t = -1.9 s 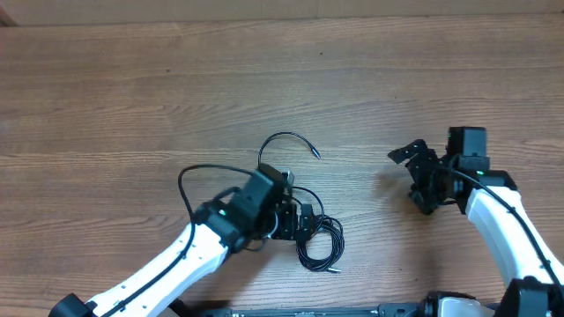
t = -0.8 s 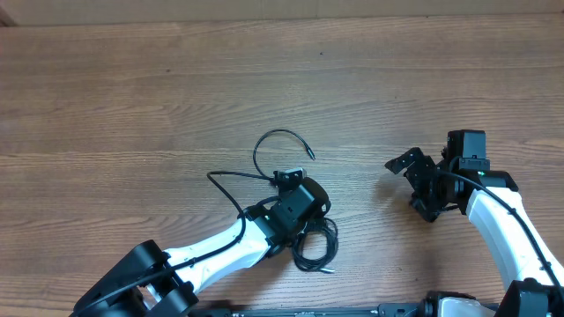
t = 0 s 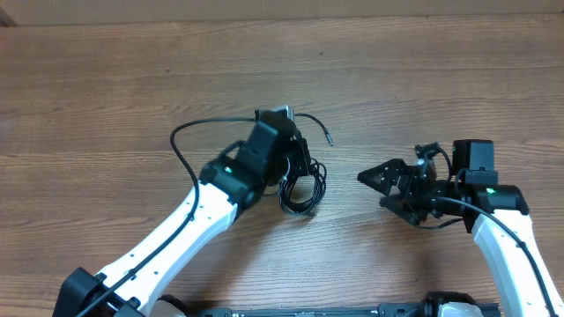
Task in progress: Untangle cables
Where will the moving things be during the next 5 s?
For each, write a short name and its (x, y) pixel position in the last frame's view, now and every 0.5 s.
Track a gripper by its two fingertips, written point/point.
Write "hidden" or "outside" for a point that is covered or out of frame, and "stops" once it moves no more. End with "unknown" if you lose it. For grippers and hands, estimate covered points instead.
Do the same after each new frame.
robot's left gripper: (306, 152)/(306, 152) (318, 140)/(318, 140) (318, 141)/(318, 141) (307, 142)/(308, 142) (315, 145)/(316, 145) (316, 146)/(317, 146) (314, 135)/(314, 135) (313, 136)/(313, 136) (301, 120)/(301, 120) (287, 123)/(287, 123) (293, 137)/(293, 137)
robot's right gripper: (360, 179)/(380, 200) (332, 170)/(351, 174) (316, 176)/(332, 177) (311, 176)/(331, 176) (313, 171)/(332, 169) (312, 174)/(328, 171) (307, 178)/(321, 173) (311, 177)/(311, 177) (313, 192)/(313, 192) (307, 203)/(307, 203) (307, 205)/(307, 205)

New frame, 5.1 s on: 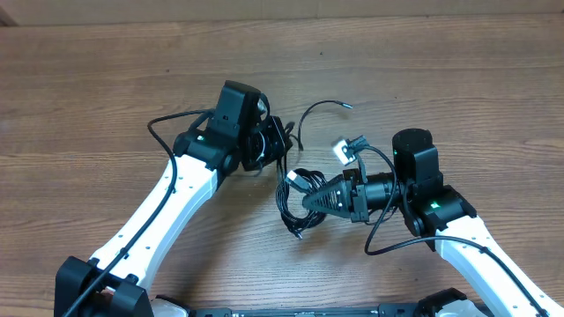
tangled black cables: (300, 187) (301, 176) (302, 173) (302, 170) (302, 167) (303, 167) (294, 156) (282, 152) (282, 165) (286, 176) (293, 183)
robot's left gripper: (290, 143)/(291, 143) (267, 163)/(302, 148) (233, 158)/(263, 136) (228, 162)/(258, 150) (272, 173)/(294, 167) (300, 176)/(303, 174) (295, 164)/(295, 164) (272, 150)/(273, 150) (277, 177)/(278, 177) (272, 182)/(274, 182) (277, 184)/(278, 184)
robot's right gripper: (305, 202)/(305, 201) (304, 183)/(304, 183) (306, 176)/(306, 176) (308, 171)/(308, 171) (308, 170)/(308, 170) (307, 172)/(308, 172) (307, 173)/(308, 173) (304, 181)/(317, 182) (308, 170)/(326, 168) (305, 177)/(330, 174) (301, 176)/(327, 171)

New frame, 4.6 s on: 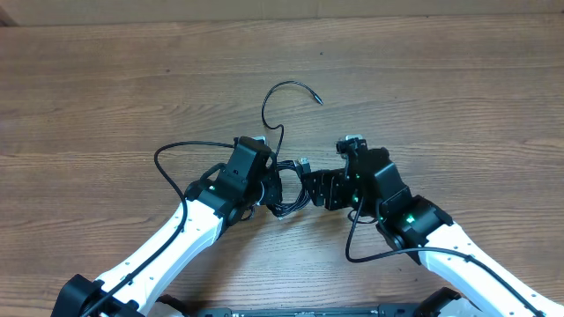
tangled black cables: (286, 179) (294, 184) (302, 188) (296, 186) (288, 177) (281, 167) (276, 165) (271, 163) (280, 168) (291, 174) (292, 176)
robot's left gripper: (273, 182)/(274, 182) (277, 185)/(279, 184) (289, 191)/(291, 191) (281, 194)/(282, 194) (265, 185)/(266, 184) (271, 176)/(272, 175) (269, 178)/(270, 177) (252, 173)/(253, 172) (259, 176)/(260, 175) (278, 178)/(279, 178) (278, 175)/(279, 174)
robot's right gripper: (304, 178)/(330, 174) (299, 177)/(325, 172) (304, 176)/(321, 172) (313, 175)/(315, 175) (315, 188)/(318, 188) (317, 194)/(319, 194) (307, 195)/(327, 201) (296, 185)/(329, 197) (293, 183)/(307, 190) (301, 188)/(302, 189) (303, 192)/(304, 192)

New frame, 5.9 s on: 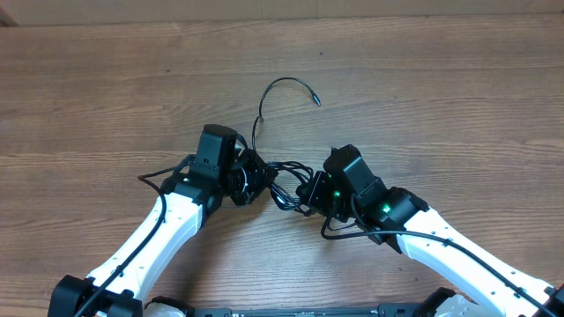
tangled black cables: (288, 176) (277, 170) (266, 163) (258, 159) (267, 163) (274, 167) (277, 166) (282, 166) stops
robot's left gripper: (272, 172)/(272, 171) (271, 171)/(271, 171) (242, 163)/(242, 162) (247, 166)/(247, 165) (258, 170)/(258, 170) (260, 174)/(260, 173) (264, 176)/(264, 176) (272, 175)/(272, 174) (277, 173)/(277, 172) (280, 173)/(280, 173) (283, 175)/(283, 173)
robot's right gripper: (304, 195)/(304, 195) (306, 193)/(306, 193) (306, 197)/(320, 204) (282, 189)/(296, 196) (284, 192)/(293, 198) (284, 189)/(290, 193) (293, 195)/(293, 195) (301, 194)/(301, 194) (305, 192)/(306, 192) (307, 191)/(309, 192) (309, 192)/(312, 194)

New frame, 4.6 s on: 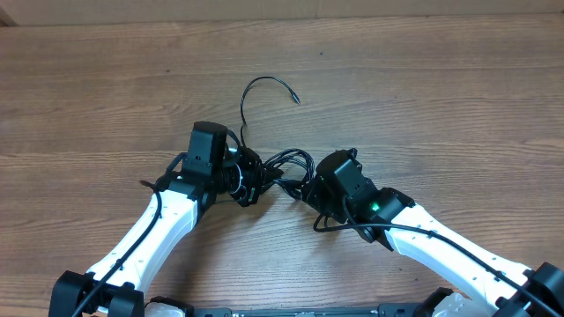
tangled black cables: (285, 166) (287, 167) (290, 172) (287, 176) (284, 179) (285, 180) (286, 179) (287, 179) (289, 180) (292, 181) (284, 164)
robot's left gripper: (281, 173)/(281, 173) (283, 176)/(284, 172) (267, 176)/(270, 165) (240, 206)/(258, 178) (249, 205)/(260, 196) (254, 212)/(263, 203) (261, 210)/(268, 204) (251, 204)/(271, 187) (263, 206)/(276, 195) (277, 201)/(277, 200) (271, 180)/(271, 180)
robot's right gripper: (307, 191)/(309, 193) (310, 193)/(314, 196) (313, 199)/(322, 205) (305, 195)/(331, 212) (303, 194)/(333, 213) (303, 195)/(335, 215) (304, 195)/(337, 216) (309, 198)/(337, 216) (338, 198)/(366, 223) (336, 201)/(358, 220) (307, 198)/(324, 210)

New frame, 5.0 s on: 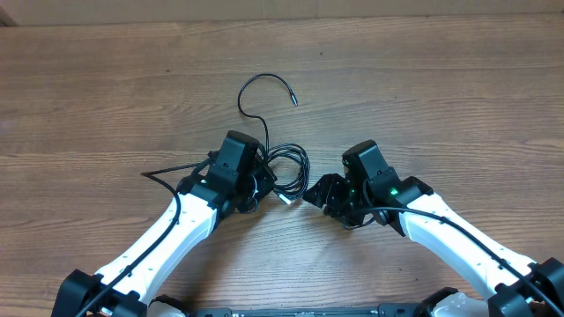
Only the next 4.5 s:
tangled black cables: (284, 164) (289, 166) (290, 166) (296, 171) (294, 159) (293, 161) (296, 168) (298, 170) (293, 169) (290, 169)
robot's left gripper: (271, 180)/(271, 180) (276, 184)/(277, 183) (278, 180)/(278, 180) (287, 169)/(287, 168) (280, 137)/(280, 137) (254, 132)/(254, 132) (225, 126)/(225, 126) (230, 130)/(230, 130) (239, 143)/(247, 134) (209, 165)/(233, 150)
robot's right gripper: (307, 198)/(324, 210) (293, 199)/(311, 209) (308, 192)/(326, 204) (313, 201)/(329, 212) (316, 207)/(332, 218) (323, 202)/(340, 214) (356, 199)/(372, 213) (354, 197)/(375, 214) (350, 197)/(377, 218) (346, 193)/(375, 216)

